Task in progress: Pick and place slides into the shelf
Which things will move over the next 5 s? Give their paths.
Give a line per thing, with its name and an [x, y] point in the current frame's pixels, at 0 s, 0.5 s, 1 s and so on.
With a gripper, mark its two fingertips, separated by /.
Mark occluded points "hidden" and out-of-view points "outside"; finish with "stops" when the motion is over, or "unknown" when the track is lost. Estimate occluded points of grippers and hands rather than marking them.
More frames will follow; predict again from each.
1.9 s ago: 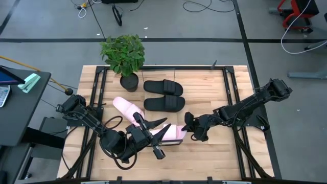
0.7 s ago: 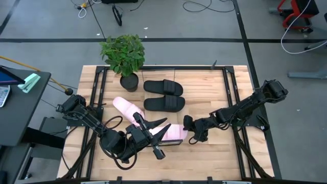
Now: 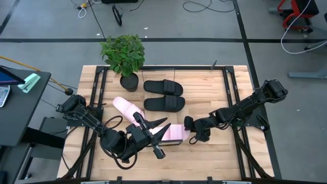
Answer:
robot's left gripper: [167, 118]/[171, 122] [167, 117]/[171, 122] [163, 112]/[166, 116] [157, 106]/[159, 107] [142, 96]/[142, 96] [137, 100]/[138, 100] [129, 106]/[129, 106] [123, 106]/[125, 108] [122, 103]/[127, 106] [124, 107]/[128, 111] [125, 113]/[128, 116]
robot's right gripper: [189, 132]/[185, 130] [191, 132]/[186, 130] [197, 127]/[192, 124] [197, 125]/[194, 121] [197, 123]/[194, 120] [193, 117]/[190, 113] [189, 115]/[188, 110] [189, 117]/[188, 112] [190, 120]/[188, 114] stops

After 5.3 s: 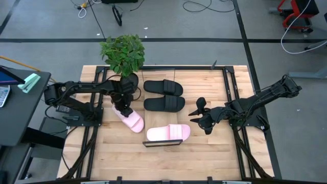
pink slide sandal: [128, 117] [129, 118] [130, 118] [125, 116] [126, 113] [135, 111] [147, 110] [159, 108] [164, 109] [167, 114] [168, 116]
robot's left gripper: [125, 114]/[128, 117] [125, 116]/[128, 119] [130, 119]/[131, 119] [125, 119]/[125, 119] [129, 116]/[129, 116] [138, 107]/[138, 107] [150, 106]/[150, 106] [160, 107]/[160, 107] [166, 111]/[166, 111] [169, 115]/[169, 115] [170, 118]/[170, 118]

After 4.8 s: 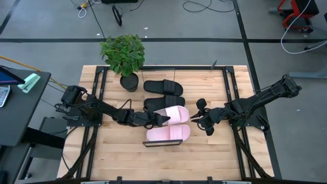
robot's left gripper: [170, 118]/[170, 118] [169, 118]/[169, 118] [170, 118]/[170, 118] [169, 117]/[169, 117] [168, 117]/[168, 117] [168, 117]/[168, 117] [168, 118]/[168, 118] [168, 118]/[168, 118] [175, 116]/[175, 116] [173, 117]/[173, 117] [176, 114]/[176, 114]

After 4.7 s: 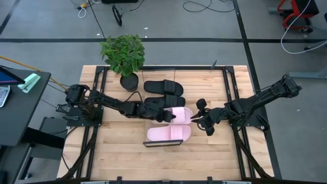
pink slide sandal: [172, 116] [173, 116] [174, 116] [174, 117] [173, 117] [173, 117] [173, 117] [170, 115] [167, 114] [163, 113] [155, 116]
robot's left gripper: [175, 116]/[175, 116] [176, 115]/[176, 115] [176, 118]/[176, 118] [174, 120]/[175, 120] [174, 118]/[174, 118] [173, 119]/[174, 119] [173, 118]/[173, 118] [174, 116]/[174, 116] [172, 112]/[172, 112] [165, 114]/[166, 114] [160, 117]/[160, 117]

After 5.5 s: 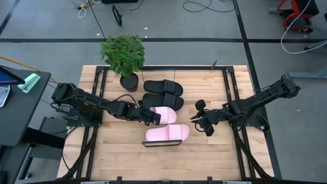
pink slide sandal: [154, 115] [155, 116] [156, 117] [157, 118] [157, 118] [158, 119] stops
robot's left gripper: [158, 116]/[159, 116] [159, 119]/[159, 120] [160, 118]/[161, 118] [161, 117]/[163, 117] [160, 117]/[163, 118] [161, 121]/[165, 123] [163, 120]/[167, 122] [161, 120]/[165, 122] [157, 120]/[161, 122] [152, 110]/[155, 112] [155, 114]/[157, 117]

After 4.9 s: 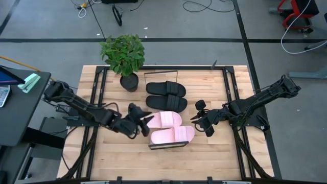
robot's left gripper: [151, 112]/[154, 115] [158, 105]/[158, 106] [134, 97]/[135, 98] [121, 94]/[121, 94] [124, 96]/[124, 96] [122, 94]/[122, 94] [124, 96]/[124, 96] [125, 97]/[125, 98] stops
robot's right gripper: [192, 122]/[191, 119] [191, 122]/[190, 119] [191, 121]/[190, 119] [191, 120]/[190, 117] [190, 117]/[189, 114] [190, 116]/[189, 114] [190, 117]/[190, 114] [192, 107]/[192, 107] [197, 108]/[197, 108] [201, 111]/[201, 111] [205, 111]/[205, 111]

